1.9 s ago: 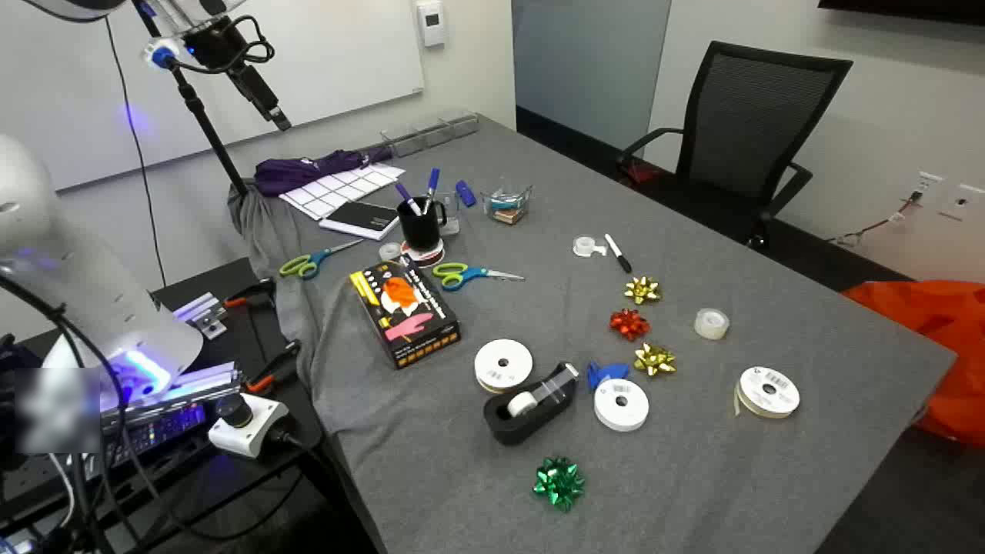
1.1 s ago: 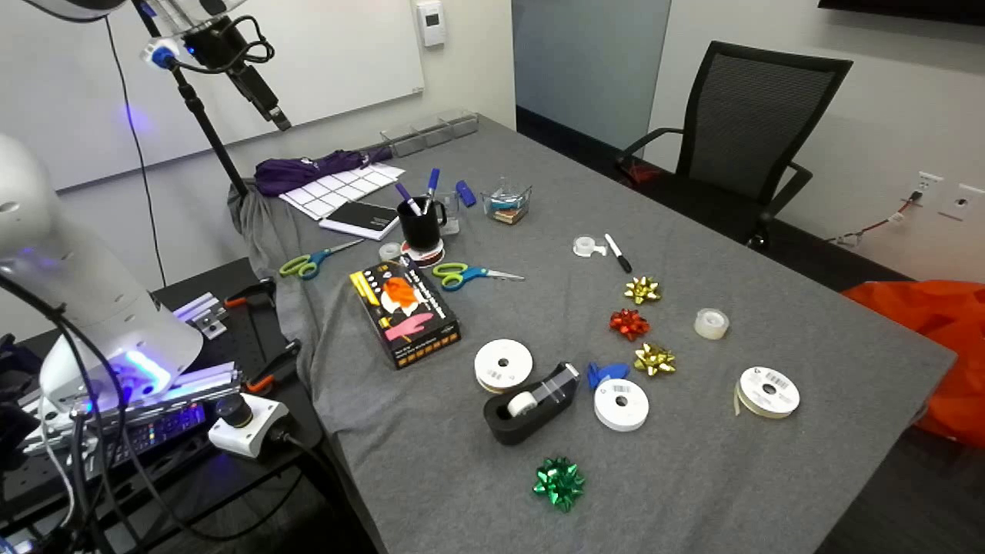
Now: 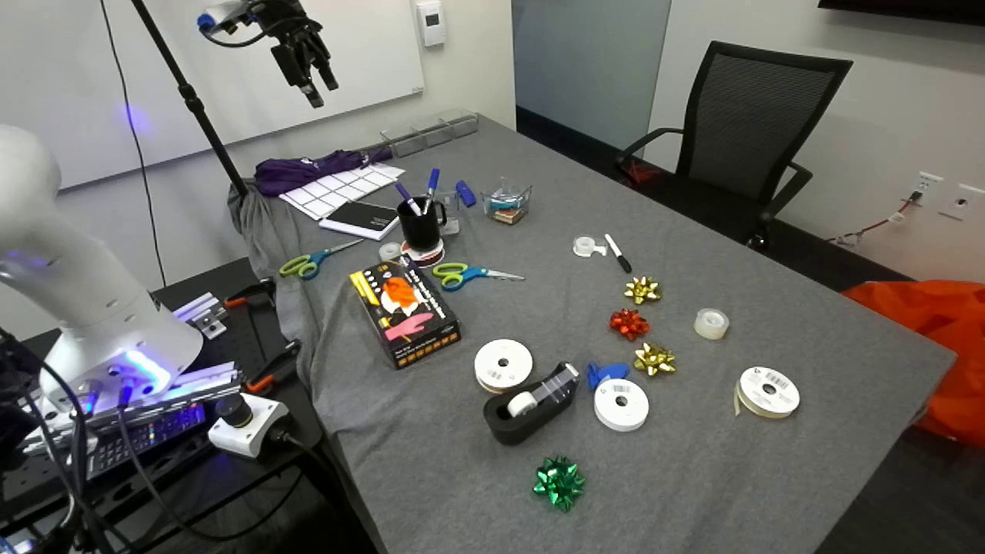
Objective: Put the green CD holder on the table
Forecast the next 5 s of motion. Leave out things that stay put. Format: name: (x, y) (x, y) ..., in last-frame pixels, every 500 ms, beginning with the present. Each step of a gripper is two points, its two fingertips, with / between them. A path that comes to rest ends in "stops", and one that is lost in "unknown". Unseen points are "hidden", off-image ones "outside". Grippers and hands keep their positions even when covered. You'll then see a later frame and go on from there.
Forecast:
gripper: (320, 102)/(333, 87) (367, 94)/(383, 75) (405, 90)/(421, 71) (410, 90)/(425, 70) (446, 125)/(463, 106) (467, 160)/(487, 142) (479, 179)/(498, 162) (494, 194)/(513, 177) (499, 205)/(514, 191) (505, 201)/(510, 196) (509, 196)/(510, 195)

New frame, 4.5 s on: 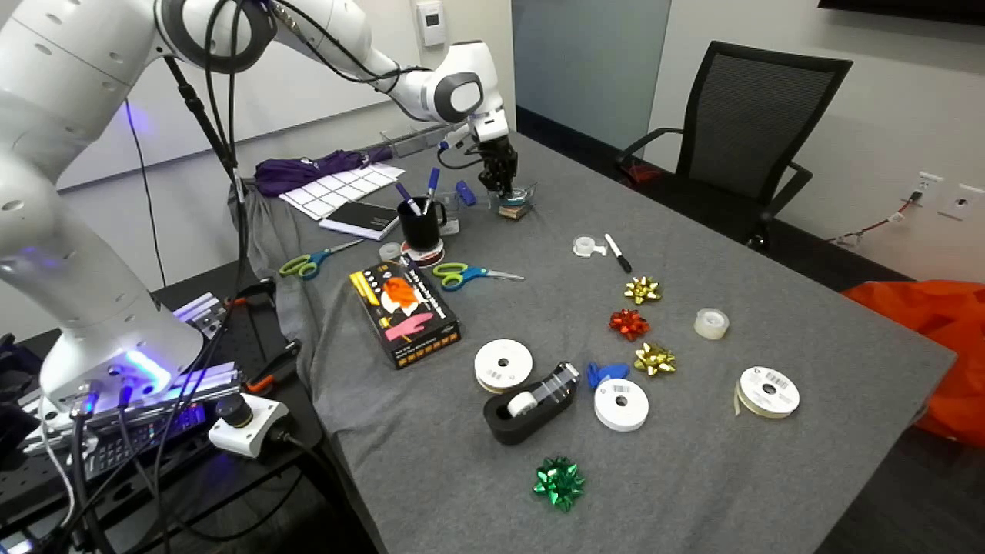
clear plastic container: (511, 200) (512, 187) (512, 175) (512, 164) (508, 182) (505, 184) (508, 226) (489, 261) (487, 263) (486, 263) (495, 264)
small blue dish: (511, 202) (511, 190) (511, 177) (511, 167) (508, 182) (506, 186) (508, 228) (489, 261) (494, 272) (500, 281) (505, 288)
brown and white toy bread slice: (512, 211) (513, 199) (514, 187) (514, 176) (512, 192) (511, 197) (516, 239) (495, 270) (497, 277) (500, 282) (503, 286)
gripper: (505, 201)/(511, 196) (509, 197)/(509, 196) (509, 171)/(510, 170) (509, 166)/(509, 165) (511, 178)/(511, 177) (509, 179)/(509, 179) (513, 218)/(513, 218) (495, 248)/(495, 248) (476, 251)/(476, 253) (481, 241)/(481, 243) (499, 242)/(499, 244)

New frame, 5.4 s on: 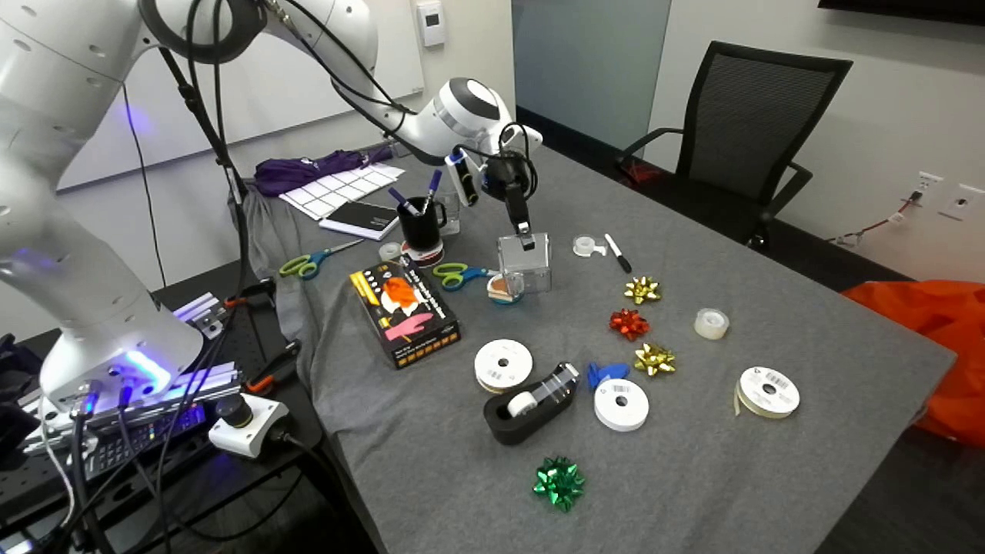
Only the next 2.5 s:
clear plastic container: (525, 263) (533, 246) (520, 235) (510, 220) (507, 228) (505, 238)
gripper: (530, 246)/(530, 247) (540, 234)/(540, 234) (525, 232)/(525, 231) (515, 225)/(515, 224) (509, 242)/(508, 240) (509, 247)/(509, 233)

